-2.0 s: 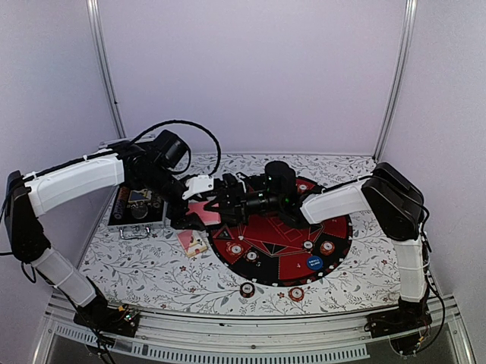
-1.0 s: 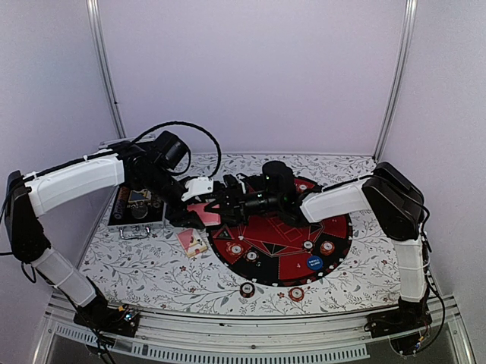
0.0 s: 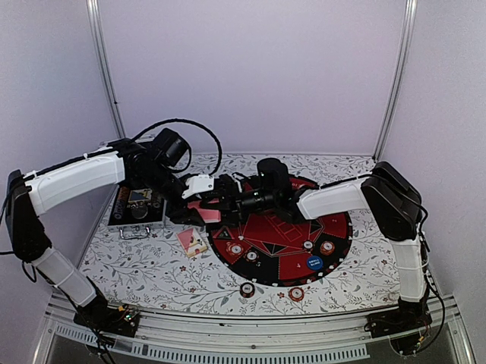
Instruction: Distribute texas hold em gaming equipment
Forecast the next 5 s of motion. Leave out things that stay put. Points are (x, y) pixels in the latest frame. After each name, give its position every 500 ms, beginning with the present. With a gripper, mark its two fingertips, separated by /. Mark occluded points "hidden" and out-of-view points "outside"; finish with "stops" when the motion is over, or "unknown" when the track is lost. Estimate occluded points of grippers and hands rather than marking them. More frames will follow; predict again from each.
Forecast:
robot's right gripper: (201, 206)/(207, 219) (204, 210)/(211, 221) (211, 207)/(217, 218) (200, 209)/(207, 220) (203, 213)/(209, 223) (209, 209)/(214, 218) (205, 210)/(211, 222) (201, 214)/(207, 223) (210, 213)/(214, 220) (214, 213)/(217, 218) (216, 214)/(218, 217)

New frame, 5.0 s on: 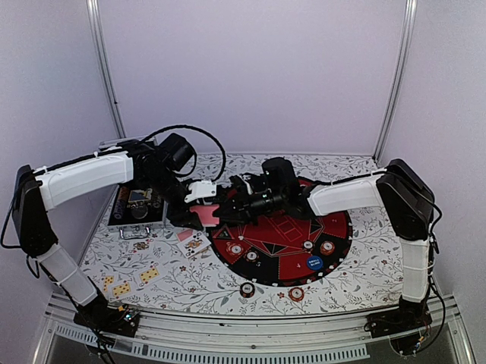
two of spades card: hidden (248, 235) (256, 232) stops
red-backed playing card: hidden (173, 239) (165, 243) stops
red-backed playing card: (204, 214) (206, 214) (206, 214) (206, 214) (206, 214) (206, 214) (207, 214) (215, 213) (225, 208) (236, 200) (240, 204)
robot's right gripper: (216, 214)/(218, 216) (223, 212)/(225, 215) (221, 210)/(228, 220) (228, 215)/(235, 225) (218, 211)/(224, 220) (216, 213)/(218, 217) (218, 214)/(219, 214) (226, 213)/(226, 213) (250, 200)/(250, 200) (248, 191)/(248, 191) (250, 198)/(255, 202)

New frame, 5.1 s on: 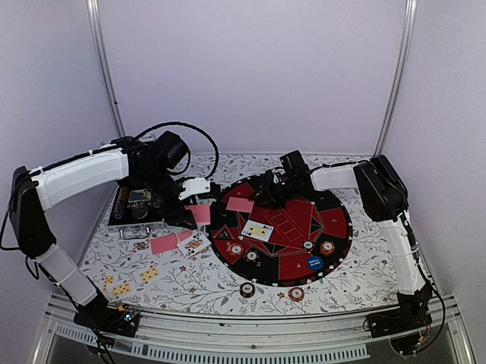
two of spades card: (257, 231) (257, 231) (257, 231) (244, 233) (240, 234) stops
robot's right gripper: (251, 198)/(257, 204) (263, 197)/(277, 204) (260, 221)/(274, 228) (238, 223)/(251, 230) (220, 232)/(233, 239) (233, 207)/(246, 218) (212, 203)/(224, 215) (198, 207)/(210, 219) (189, 211)/(201, 224) (194, 210)/(203, 221) (200, 208)/(209, 220)

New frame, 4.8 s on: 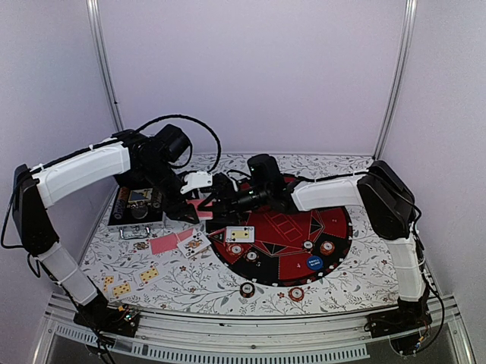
red-backed playing card: (198, 208) (198, 207) (199, 208) (203, 209) (207, 209) (209, 208) (208, 208) (208, 208) (208, 207) (218, 206) (274, 189)
robot's right gripper: (201, 208)/(209, 219) (192, 205)/(201, 219) (196, 209)/(203, 219) (202, 207)/(208, 216) (209, 207)/(213, 213) (221, 208)/(222, 210) (225, 205)/(231, 214) (228, 198)/(234, 210) (211, 199)/(215, 207) (223, 205)/(223, 205) (280, 185)/(280, 185)

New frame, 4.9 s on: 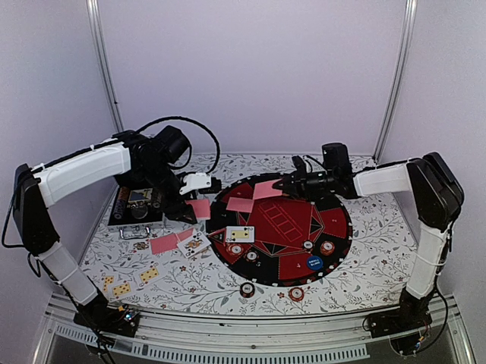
red-backed playing card: (268, 189) (310, 187) (313, 197) (315, 201) (315, 201) (316, 201) hidden hidden hidden hidden hidden
robot's right gripper: (275, 186)/(275, 187) (315, 184)/(316, 184) (319, 197)/(319, 197) (322, 199)/(325, 201) (323, 185)/(337, 196) (257, 185)/(270, 201) (212, 200)/(224, 217) (198, 200)/(210, 217) (190, 207)/(201, 224) (197, 208)/(206, 222) (204, 205)/(210, 216)

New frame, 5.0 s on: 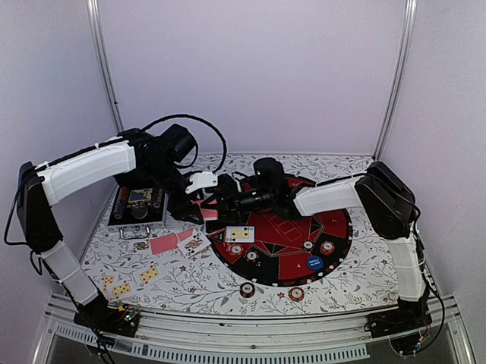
robot's right gripper: (204, 205)/(210, 216) (207, 205)/(213, 216) (203, 206)/(205, 210) (204, 206)/(205, 209) (205, 207)/(205, 209) (205, 207)/(205, 210) (203, 206)/(204, 209) (202, 207)/(203, 209) (202, 208)/(203, 211) (201, 206)/(205, 217) (196, 203)/(200, 215)

